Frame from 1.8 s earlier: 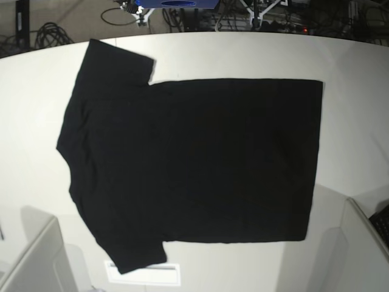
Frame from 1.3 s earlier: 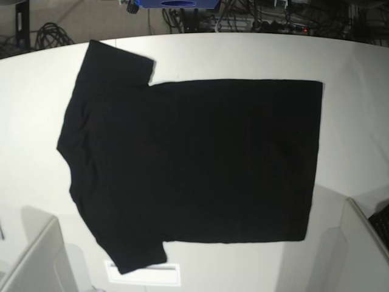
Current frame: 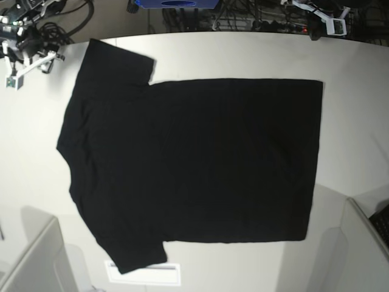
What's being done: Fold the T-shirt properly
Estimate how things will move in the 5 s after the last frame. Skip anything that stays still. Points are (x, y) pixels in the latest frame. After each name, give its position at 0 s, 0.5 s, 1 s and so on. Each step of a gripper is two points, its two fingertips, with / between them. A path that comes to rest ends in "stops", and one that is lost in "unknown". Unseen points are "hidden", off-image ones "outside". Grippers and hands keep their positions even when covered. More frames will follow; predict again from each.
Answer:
black T-shirt: (182, 158) (182, 158) (182, 158) (182, 158) (182, 158) (182, 158) (182, 158) (182, 158) (180, 153) (171, 132) (168, 137)
robot's left gripper: (314, 40)/(314, 40) (344, 49)/(327, 51) (348, 53)/(322, 56) (350, 64)/(330, 74) (349, 64)/(330, 74) (348, 61)/(330, 73) (326, 83)/(309, 96) (320, 90)/(310, 100) (303, 95)/(302, 95) (303, 77)/(303, 77) (302, 101)/(301, 101)
robot's right gripper: (46, 75)/(30, 69) (69, 80)/(56, 72) (77, 92)/(67, 84) (88, 92)/(78, 86) (91, 85)/(82, 80) (97, 87)/(97, 87) (98, 87)/(97, 87) (97, 87)/(97, 86) (95, 82)/(95, 82) (77, 53)/(77, 53) (66, 87)/(66, 87)

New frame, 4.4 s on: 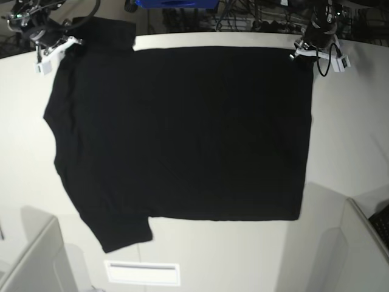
black T-shirt: (172, 131) (168, 136) (168, 152) (168, 158) (170, 161) stops
robot's left gripper: (303, 72)/(303, 73) (302, 97)/(301, 98) (301, 129)/(301, 129) (304, 144)/(303, 144) (304, 146)/(304, 147) (310, 150)/(303, 158) (335, 118)/(321, 137) (328, 105)/(317, 125) (311, 118)/(302, 136) (304, 121)/(304, 123) (304, 123)/(304, 125)
robot's right gripper: (80, 56)/(80, 56) (66, 79)/(66, 79) (76, 121)/(76, 121) (72, 142)/(72, 142) (84, 151)/(84, 151) (82, 155)/(71, 151) (39, 120)/(26, 112) (60, 85)/(50, 75) (52, 105)/(48, 94) (55, 119)/(54, 109) (54, 123)/(53, 113)

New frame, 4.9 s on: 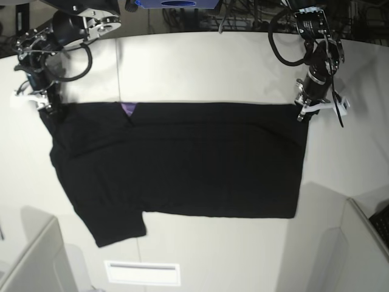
black T-shirt: (170, 161) (170, 161) (176, 147) (183, 121) (181, 110) stops
robot's left gripper: (304, 122)/(304, 123) (304, 124)/(303, 125) (310, 105)/(309, 106) (325, 81)/(324, 82) (324, 70)/(323, 71) (359, 56)/(349, 78) (375, 100)/(364, 121) (352, 123)/(334, 139) (363, 118)/(348, 137) stops
robot's right gripper: (54, 122)/(53, 112) (51, 121)/(50, 114) (54, 105)/(54, 104) (56, 77)/(55, 76) (55, 67)/(55, 66) (42, 67)/(36, 55) (31, 144)/(23, 136) (70, 198)/(58, 186) (84, 190)/(71, 179) (91, 184)/(79, 177) (97, 184)/(87, 179)

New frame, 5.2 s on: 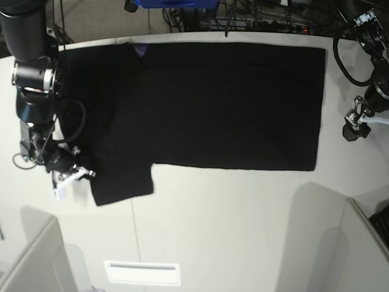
black T-shirt: (181, 109) (181, 109) (181, 109) (181, 109) (181, 109) (181, 109) (180, 107) (179, 102) (181, 89) (181, 84) (182, 81)
robot's left gripper: (364, 120)/(349, 139) (336, 165)/(318, 182) (327, 170)/(306, 185) (312, 174)/(296, 184) (304, 174)/(304, 175) (309, 173)/(308, 173) (321, 167)/(320, 168) (319, 155)/(319, 155) (322, 125)/(322, 125) (322, 99)/(321, 99) (321, 90)/(320, 90)
robot's right gripper: (93, 179)/(90, 177) (90, 177)/(89, 177) (88, 177)/(88, 177) (88, 177)/(88, 177) (88, 177)/(88, 177) (87, 182)/(87, 182) (79, 187)/(79, 186) (82, 174)/(82, 174) (66, 151)/(66, 151) (75, 120)/(75, 120) (61, 108)/(60, 108)

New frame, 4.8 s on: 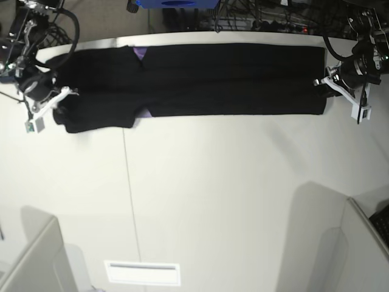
black T-shirt: (181, 82) (184, 78) (189, 75) (189, 76) (189, 81) (189, 90) (190, 97) stops
robot's left gripper: (322, 96)/(321, 96) (320, 84)/(320, 84) (326, 81)/(325, 81) (370, 89)/(346, 98) (312, 90)/(312, 90) (296, 86)/(296, 86) (293, 112)/(293, 112) (327, 123)/(326, 123) (357, 95)/(339, 108) (333, 106)/(311, 115) (311, 108)/(309, 109)
robot's right gripper: (68, 116)/(67, 116) (65, 105)/(65, 105) (72, 96)/(71, 96) (58, 90)/(49, 87) (84, 95)/(84, 95) (85, 99)/(85, 99) (85, 106)/(85, 106) (81, 116)/(81, 116) (81, 111)/(81, 111) (83, 110)/(83, 110) (84, 110)/(84, 110)

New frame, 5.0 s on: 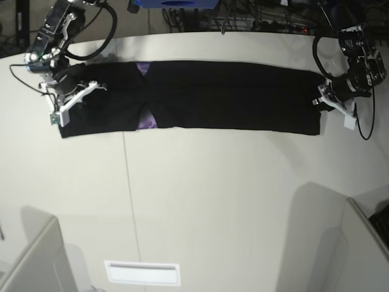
black T-shirt: (191, 97) (207, 98) (184, 98) (174, 98) (167, 99) stops
robot's left gripper: (311, 108)/(309, 109) (333, 113)/(330, 114) (282, 113)/(279, 113) (223, 111)/(220, 111) (205, 113)/(202, 113) (201, 115)/(198, 115) (199, 115)/(196, 115) (204, 115)/(186, 115) (213, 121)/(200, 122) (339, 102)/(339, 102) (328, 87)/(328, 87)
robot's right gripper: (84, 110)/(84, 110) (84, 110)/(84, 110) (81, 123)/(81, 123) (68, 120)/(68, 120) (66, 122)/(66, 122) (67, 122)/(67, 122) (67, 122)/(67, 122) (67, 122)/(67, 122) (66, 123)/(65, 123) (72, 120)/(55, 111) (76, 117)/(66, 107)

